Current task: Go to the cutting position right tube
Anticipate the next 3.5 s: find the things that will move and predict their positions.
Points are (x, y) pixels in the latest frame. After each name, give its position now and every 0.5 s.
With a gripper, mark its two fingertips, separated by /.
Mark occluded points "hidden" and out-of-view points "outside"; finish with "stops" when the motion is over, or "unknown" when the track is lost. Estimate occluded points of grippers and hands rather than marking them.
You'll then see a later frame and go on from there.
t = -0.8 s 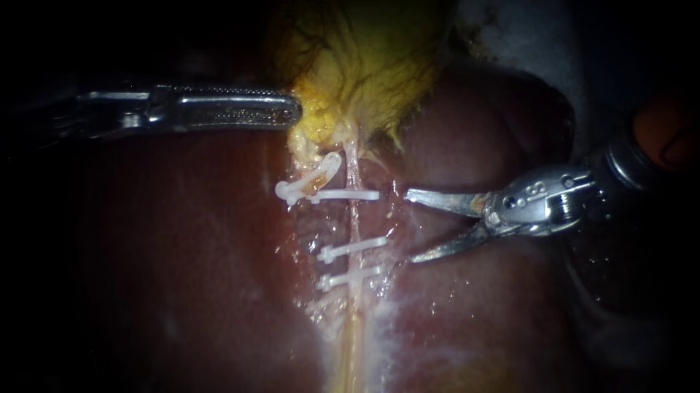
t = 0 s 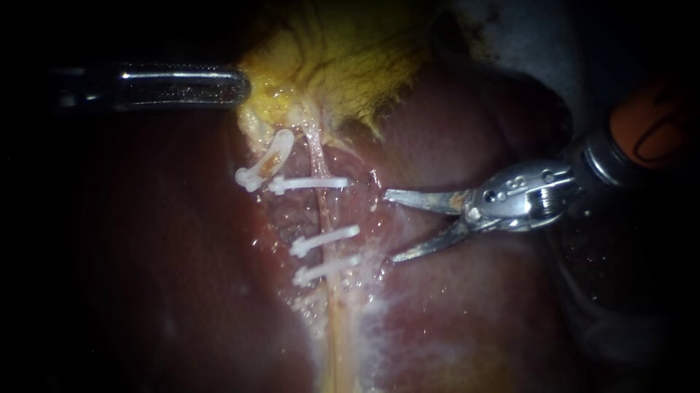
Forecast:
right gripper: (385, 194)/(390, 260) (357, 189)/(356, 239) (329, 188)/(325, 224) (304, 200)/(307, 232) (283, 202)/(290, 232) (263, 208)/(277, 236) (248, 217)/(276, 247) (242, 215)/(275, 247)

